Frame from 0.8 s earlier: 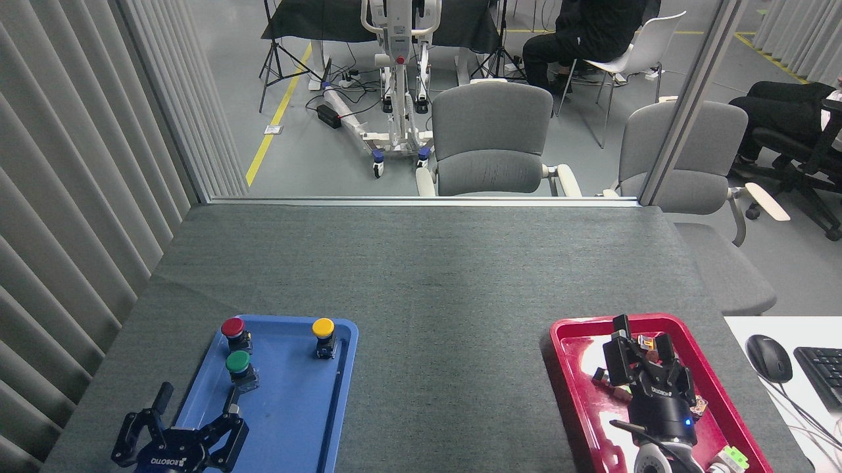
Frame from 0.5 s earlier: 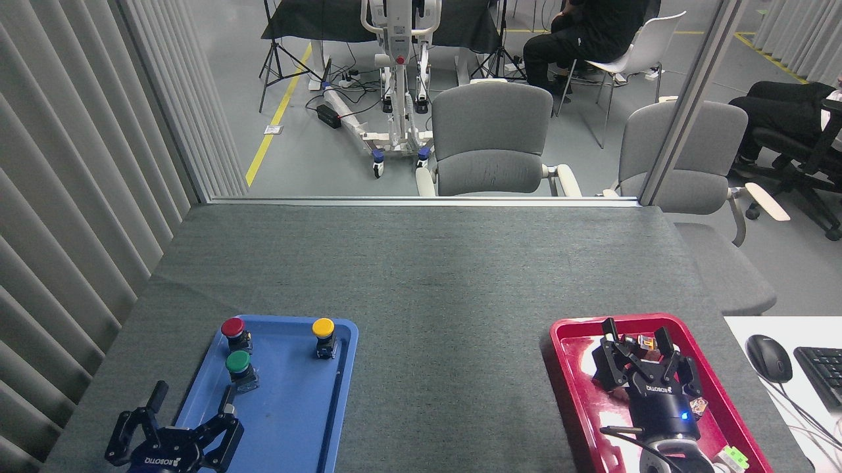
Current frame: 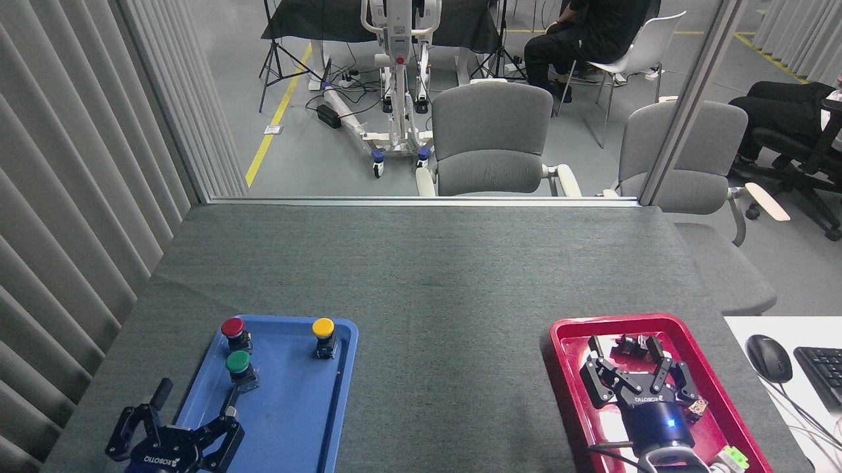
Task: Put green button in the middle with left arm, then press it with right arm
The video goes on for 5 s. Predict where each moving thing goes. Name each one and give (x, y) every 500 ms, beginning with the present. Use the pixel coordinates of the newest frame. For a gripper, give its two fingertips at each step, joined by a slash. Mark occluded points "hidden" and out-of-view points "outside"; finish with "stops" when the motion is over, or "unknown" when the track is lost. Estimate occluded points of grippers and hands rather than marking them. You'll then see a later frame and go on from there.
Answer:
green push button: (241, 371) (241, 371) (241, 371) (241, 371) (241, 371) (247, 371) (246, 359) (337, 395) (410, 385) (428, 380) (426, 378)
robot's left gripper: (170, 375)/(231, 383) (231, 375)/(283, 387) (227, 384)/(279, 389) (221, 375)/(272, 376) (225, 365)/(267, 365) (245, 366)/(254, 366) (247, 358)/(250, 358) (337, 385)/(337, 385) (420, 381)/(420, 381) (413, 374)/(444, 393) (401, 366)/(442, 391)
robot's right gripper: (648, 336)/(594, 337) (637, 349)/(583, 352) (632, 361)/(579, 364) (654, 383)/(597, 379) (658, 372)/(600, 366) (638, 359)/(581, 356) (629, 352)/(572, 353) (633, 353)/(575, 355) (636, 351)/(578, 353) (635, 354)/(576, 356) (622, 352)/(564, 356)

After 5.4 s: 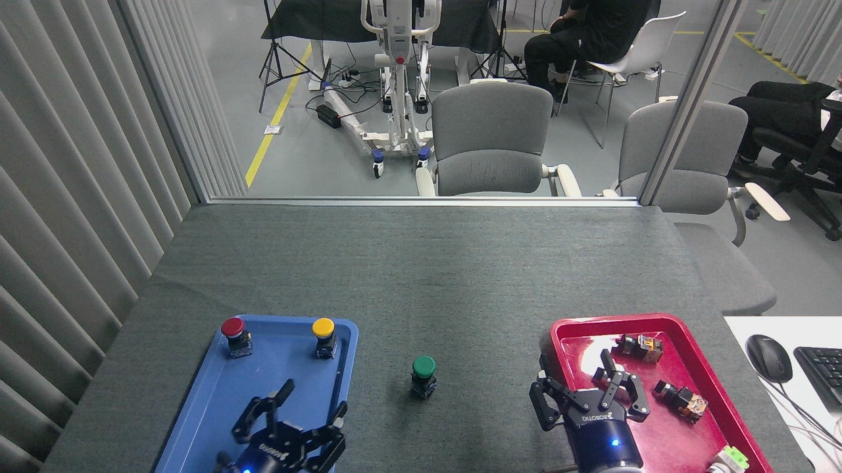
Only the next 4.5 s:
robot's left gripper: (290, 378)/(337, 396) (176, 399)/(237, 403) (139, 414)/(203, 417) (135, 414)/(197, 417) (138, 415)/(200, 417) (142, 416)/(202, 419) (143, 415)/(203, 417) (137, 411)/(198, 412) (124, 407)/(187, 403) (123, 415)/(184, 401)
robot's right gripper: (599, 350)/(543, 356) (518, 327)/(502, 331) (437, 341)/(435, 342) (423, 347)/(418, 349) (422, 352)/(417, 354) (421, 351)/(412, 354) (478, 305)/(425, 312) (540, 341)/(488, 342) (579, 372)/(522, 374) (600, 377)/(539, 380)

